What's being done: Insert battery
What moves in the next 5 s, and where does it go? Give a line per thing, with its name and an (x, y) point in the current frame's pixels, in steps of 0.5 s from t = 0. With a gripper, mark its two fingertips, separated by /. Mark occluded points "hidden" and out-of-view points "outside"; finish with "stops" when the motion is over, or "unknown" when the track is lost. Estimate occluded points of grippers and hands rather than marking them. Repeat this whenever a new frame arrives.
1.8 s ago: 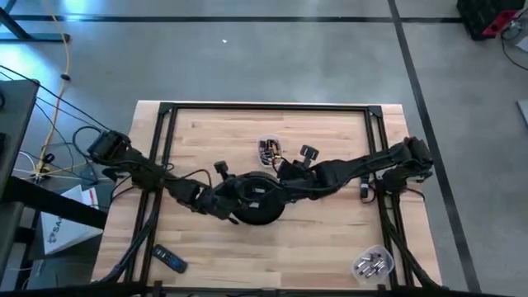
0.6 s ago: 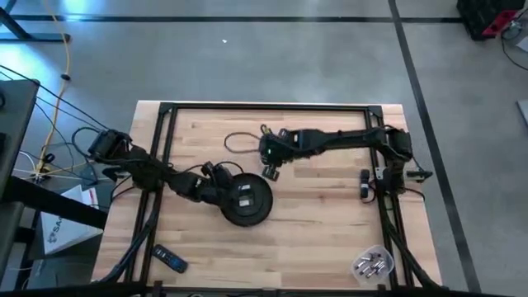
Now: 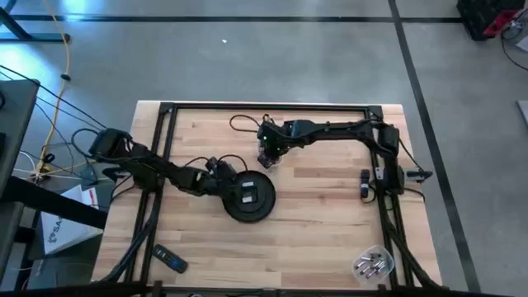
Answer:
left gripper: (238, 191)/(233, 200) (238, 181)/(231, 198) (233, 153)/(238, 166) (233, 152)/(238, 164) (233, 152)/(239, 164) (233, 155)/(238, 168) (229, 167)/(232, 179) (229, 176)/(229, 189) (230, 181)/(229, 193) stops
right gripper: (265, 154)/(274, 157) (266, 153)/(274, 156) (268, 154)/(276, 157) (272, 154)/(279, 157) (272, 155)/(278, 158) (272, 156)/(277, 159) (265, 168)/(269, 171) (255, 184)/(258, 188) (251, 190)/(254, 194) stops

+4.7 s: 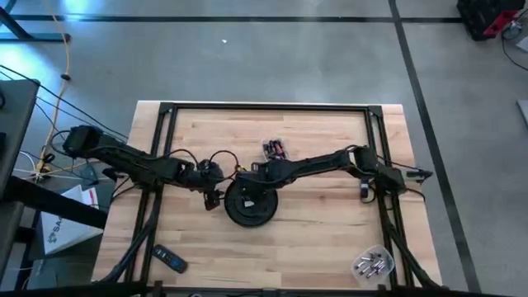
left gripper: (229, 182)/(229, 195) (230, 185)/(229, 197) (231, 187)/(229, 200) (231, 189)/(229, 201) (232, 189)/(229, 202) (232, 189)/(229, 202) (231, 188)/(229, 200) (230, 185)/(228, 198) (232, 193)/(233, 208) (242, 212)/(246, 230) (251, 220)/(253, 234)
right gripper: (250, 191)/(253, 195) (250, 191)/(253, 195) (250, 191)/(253, 195) (250, 192)/(253, 196) (250, 192)/(254, 196) (251, 192)/(254, 196) (251, 192)/(255, 196) (253, 195)/(257, 198) (257, 202)/(261, 204) (269, 216)/(273, 218) (280, 226)/(278, 233)

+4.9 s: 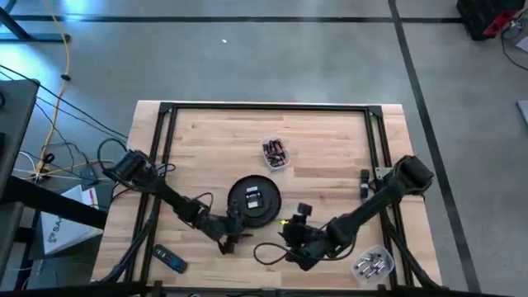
round black wall clock: (254, 200) (252, 199) (250, 198) (252, 200) (255, 202) (248, 200) (231, 192) (214, 176) (200, 176) stops
AA battery: (253, 196) (251, 194) (248, 193) (250, 194) (253, 196) (246, 194) (238, 196) hidden hidden hidden hidden
left gripper: (251, 220)/(253, 235) (250, 216)/(252, 229) (250, 213)/(251, 222) (251, 213)/(252, 221) (249, 214)/(249, 222) (230, 204)/(230, 213) (205, 192)/(205, 200) (196, 194)/(197, 201) stops
right gripper: (280, 227)/(279, 234) (277, 220)/(275, 230) (273, 214)/(271, 225) (269, 211)/(266, 222) (264, 210)/(261, 220) (257, 209)/(254, 218) (240, 195)/(241, 203) (216, 174)/(222, 181) (202, 172)/(208, 178) stops

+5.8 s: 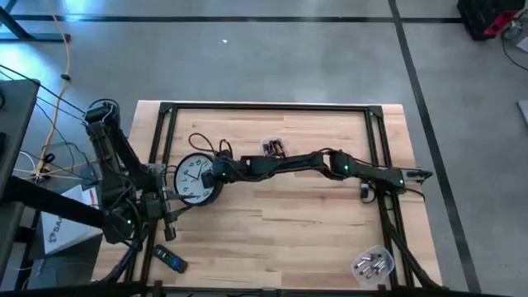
round black wall clock: (199, 179) (198, 181) (197, 184) (196, 187) (196, 190) (196, 193) (194, 195) (193, 195) (191, 190) stops
right gripper: (202, 178)/(207, 184) (202, 180)/(207, 186) (202, 182)/(207, 188) (202, 185)/(207, 191) (202, 188)/(208, 193) (202, 191)/(208, 196) (206, 197)/(211, 204) (210, 202)/(215, 209) (214, 200)/(219, 208) (232, 200)/(238, 210) (271, 204)/(278, 214)

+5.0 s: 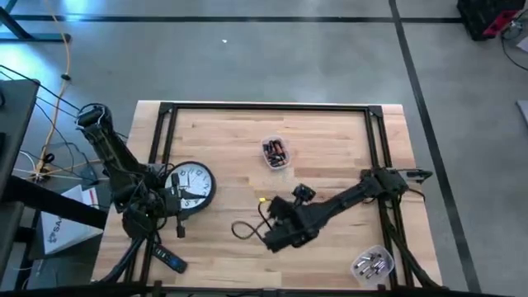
small black device with pale label: (365, 184) (365, 184) hidden hidden hidden hidden hidden (363, 180) (356, 175) (337, 186) (314, 200)
left gripper: (206, 196)/(205, 204) (226, 197)/(228, 204) (232, 206)/(233, 213) (238, 215)/(239, 221) (244, 221)/(244, 228) (248, 216)/(248, 223) (250, 214)/(250, 220) (248, 217)/(248, 224) (248, 218)/(248, 224) (259, 217)/(260, 225) (273, 216)/(275, 227)
right gripper: (271, 204)/(278, 214) (304, 210)/(314, 217) (321, 200)/(333, 205) (338, 190)/(353, 193) (353, 182)/(369, 184) (356, 183)/(372, 185) (359, 183)/(371, 184) (358, 181)/(368, 182) (352, 176)/(361, 178) (333, 185)/(341, 189) (311, 198)/(317, 204)

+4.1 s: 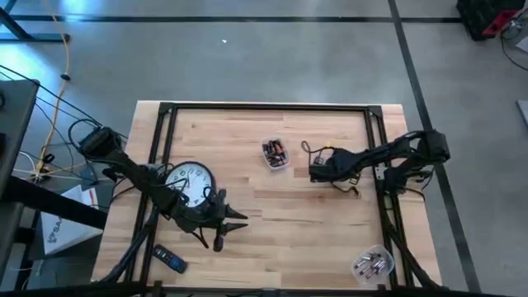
small black device with pale label: (355, 174) (332, 189) (310, 203) (291, 215) (284, 217) (282, 217) (286, 217) (284, 219) (281, 218) (279, 216) (277, 215)
left gripper: (248, 218)/(248, 224) (262, 217)/(263, 226) (275, 216)/(278, 227) (287, 215)/(290, 228) (288, 215)/(289, 226) (286, 215)/(287, 223) (288, 214)/(289, 221) (286, 214)/(285, 222) (283, 213)/(281, 221) (280, 209)/(278, 219) (280, 208)/(277, 219)
right gripper: (351, 175)/(360, 177) (329, 188)/(336, 192) (306, 201)/(313, 207) (288, 212)/(293, 219) (284, 214)/(289, 221) (285, 214)/(288, 222) (290, 212)/(292, 224) (291, 215)/(292, 224) (289, 216)/(290, 224) (287, 213)/(289, 224) (285, 213)/(286, 222)

